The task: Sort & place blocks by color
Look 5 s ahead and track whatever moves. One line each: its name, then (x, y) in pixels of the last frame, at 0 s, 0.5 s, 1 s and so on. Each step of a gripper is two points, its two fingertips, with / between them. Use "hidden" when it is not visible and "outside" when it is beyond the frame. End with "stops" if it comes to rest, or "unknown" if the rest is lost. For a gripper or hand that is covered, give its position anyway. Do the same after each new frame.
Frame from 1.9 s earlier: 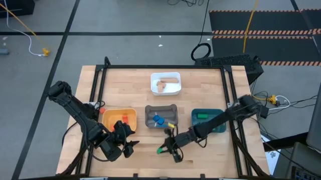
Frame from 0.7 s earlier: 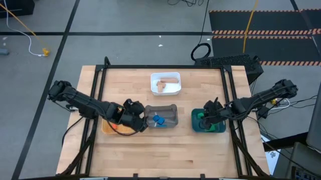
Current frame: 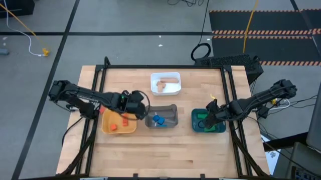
robot's left gripper: (138, 100)/(144, 106) (119, 90)/(126, 96) (110, 87)/(117, 93) (106, 91)/(113, 97) (98, 99)/(105, 104) (112, 97)/(120, 99) (110, 96)/(118, 91) (105, 105)/(111, 98) (104, 113)/(106, 106) (102, 116)/(103, 108) (102, 115)/(101, 107)
robot's right gripper: (206, 120)/(210, 116) (203, 121)/(210, 117) (209, 123)/(218, 121) (205, 125)/(212, 121) (196, 128)/(203, 125) (188, 130)/(193, 128) stops

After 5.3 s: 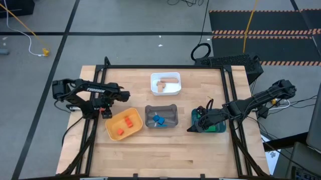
robot's left gripper: (102, 114)/(101, 107) (107, 112)/(105, 104) (105, 112)/(102, 106) (104, 115)/(101, 108) (101, 112)/(101, 107) (102, 111)/(102, 108) (112, 99)/(112, 95) (125, 93)/(128, 90) (125, 112)/(129, 109) (118, 126)/(122, 122) (117, 128)/(120, 124)

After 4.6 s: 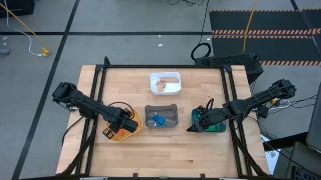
orange tray: (124, 125) (123, 123) (122, 122) (120, 120) (120, 119) stops
robot's left gripper: (117, 127)/(121, 124) (117, 128)/(120, 125) (114, 125)/(118, 120) (113, 119)/(118, 111) (114, 115)/(120, 108) (118, 103)/(126, 102) (123, 95)/(131, 100) (130, 104)/(137, 110) (149, 101)/(151, 110) (136, 92)/(136, 101) (125, 88)/(128, 97)

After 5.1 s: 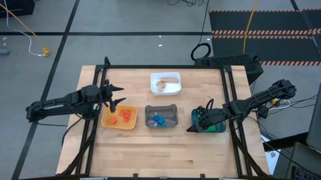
robot's right gripper: (187, 130)/(190, 128) (187, 130)/(190, 128) (187, 130)/(190, 128) (187, 130)/(190, 128) (187, 130)/(190, 128) (185, 129)/(182, 117) (184, 127)/(182, 115) (187, 106)/(189, 95) (196, 93)/(201, 84) stops

